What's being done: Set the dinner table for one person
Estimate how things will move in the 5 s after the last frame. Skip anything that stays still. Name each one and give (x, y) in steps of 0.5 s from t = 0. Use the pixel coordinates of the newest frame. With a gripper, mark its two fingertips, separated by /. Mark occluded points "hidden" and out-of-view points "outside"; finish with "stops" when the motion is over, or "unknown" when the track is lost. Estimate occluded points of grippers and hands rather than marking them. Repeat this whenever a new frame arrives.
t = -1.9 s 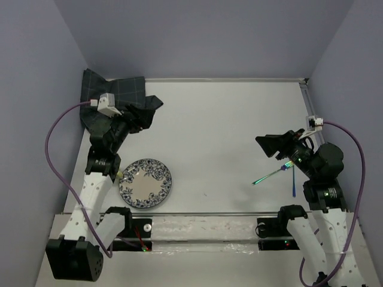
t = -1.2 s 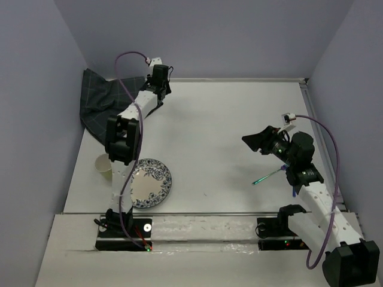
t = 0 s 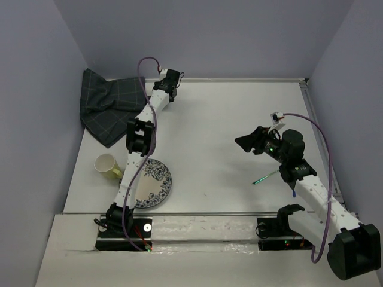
dark checked cloth placemat: (114, 106) (114, 106) (114, 106) (114, 106) (114, 106) (157, 112) (183, 118) (183, 127) (187, 137) (187, 137) (191, 132)
robot's left gripper: (159, 100)/(165, 100) (162, 100)/(163, 100) (158, 100)/(164, 100) (161, 101)/(162, 100) (161, 104)/(161, 104) (217, 125)/(217, 125) (202, 149)/(202, 149) (209, 174)/(209, 174) (206, 184)/(206, 184) (205, 183)/(205, 183) (202, 182)/(202, 182)
robot's right gripper: (234, 139)/(242, 139) (236, 138)/(244, 138) (236, 138)/(244, 138) (236, 139)/(244, 139) (236, 139)/(244, 139) (250, 128)/(258, 129) (256, 117)/(263, 119) (236, 112)/(246, 115) (236, 113)/(243, 116) (239, 110)/(243, 112) (238, 110)/(238, 110)

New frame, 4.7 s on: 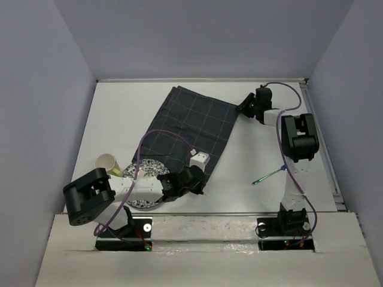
dark checked cloth placemat: (187, 137) (193, 129) (233, 124) (222, 108) (210, 73) (206, 102) (205, 118) (205, 123) (204, 126) stops
robot's left gripper: (205, 183)/(205, 183) (200, 171)/(200, 171) (174, 115)/(174, 115) (159, 81)/(159, 81) (150, 37)/(150, 37) (154, 116)/(154, 116) (156, 138)/(156, 138) (155, 139)/(155, 139) (154, 147)/(154, 147) (149, 147)/(157, 144) (144, 125)/(153, 124)
robot's right gripper: (237, 109)/(239, 110) (246, 107)/(246, 107) (288, 79)/(288, 79) (277, 86)/(277, 86) (276, 45)/(276, 45) (259, 109)/(259, 109) (252, 140)/(252, 140) (251, 149)/(251, 149) (250, 150)/(250, 150) (251, 149)/(256, 152) (252, 148)/(252, 148)

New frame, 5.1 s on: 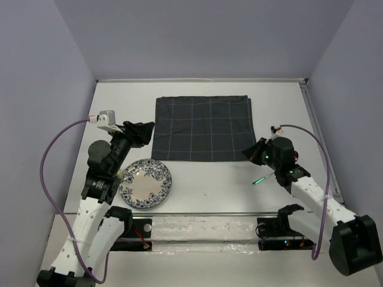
blue floral plate: (145, 184) (145, 184) (147, 184) (149, 185) (178, 154) (204, 120) (202, 127) stops
robot's left gripper: (141, 123)/(152, 122) (121, 134)/(143, 141) (120, 137)/(142, 143) (120, 137)/(142, 142) (119, 137)/(141, 142) (119, 137)/(141, 142) (119, 137)/(142, 142) (120, 137)/(142, 142) (119, 137)/(142, 142) (82, 152)/(102, 139) (72, 153)/(92, 138)
robot's right gripper: (242, 151)/(242, 151) (179, 175)/(185, 175) (164, 179)/(169, 180) (170, 180)/(170, 180) (200, 153)/(200, 153) (222, 125)/(222, 125) (219, 131)/(219, 131) (218, 130)/(221, 133) (223, 115)/(231, 118) (145, 164)/(153, 155) (113, 181)/(122, 166)

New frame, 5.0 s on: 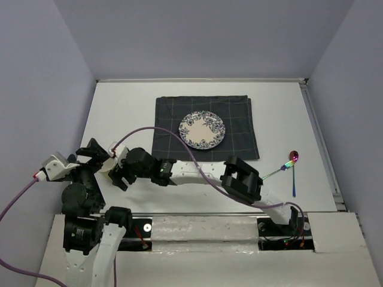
yellow-green mug: (108, 166) (108, 166) (109, 163) (140, 130) (228, 92) (243, 91) (242, 96) (243, 100) stops
robot's left gripper: (72, 153)/(92, 138) (72, 152)/(92, 138) (75, 150)/(96, 138) (75, 151)/(97, 138) (84, 146)/(106, 137) (86, 145)/(109, 137) (87, 145)/(109, 137) (88, 145)/(110, 137) (89, 145)/(112, 139) (91, 148)/(113, 144) (95, 148)/(115, 146)
robot's right gripper: (113, 180)/(122, 166) (114, 173)/(120, 164) (116, 168)/(117, 166) (149, 133)/(151, 131) (242, 90)/(244, 90) (244, 96)/(246, 96) (243, 102)/(245, 103) (243, 104)/(249, 104) (251, 101)/(263, 104) (271, 151)/(275, 154) (271, 168)/(277, 173)

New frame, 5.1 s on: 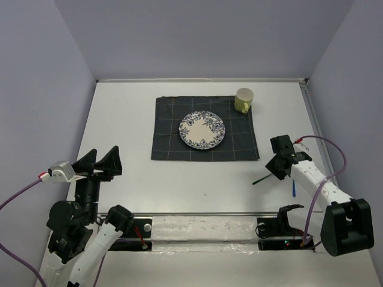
iridescent fork: (274, 173) (274, 173) (273, 173) (271, 167) (221, 141) (174, 128) (169, 130) stops
robot's right gripper: (271, 170)/(277, 174) (274, 172)/(277, 175) (275, 172)/(275, 172) (274, 168)/(274, 168) (228, 132)/(228, 132) (174, 119)/(174, 119) (170, 123)/(170, 123) (170, 125)/(170, 125) (169, 127)/(171, 127) (169, 124)/(174, 125) (272, 127)/(283, 136)

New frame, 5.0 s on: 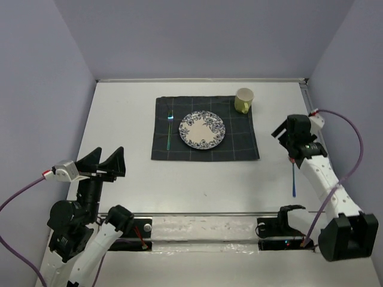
iridescent spoon: (294, 173) (294, 173) (293, 172) (288, 165) (273, 152) (244, 134) (233, 130) stops
robot's right gripper: (275, 132)/(288, 143) (295, 161)/(307, 173) (293, 166)/(297, 170) (291, 161)/(291, 161) (283, 142)/(283, 142) (244, 125)/(244, 125) (233, 120)/(233, 120) (231, 119)/(231, 119) stops

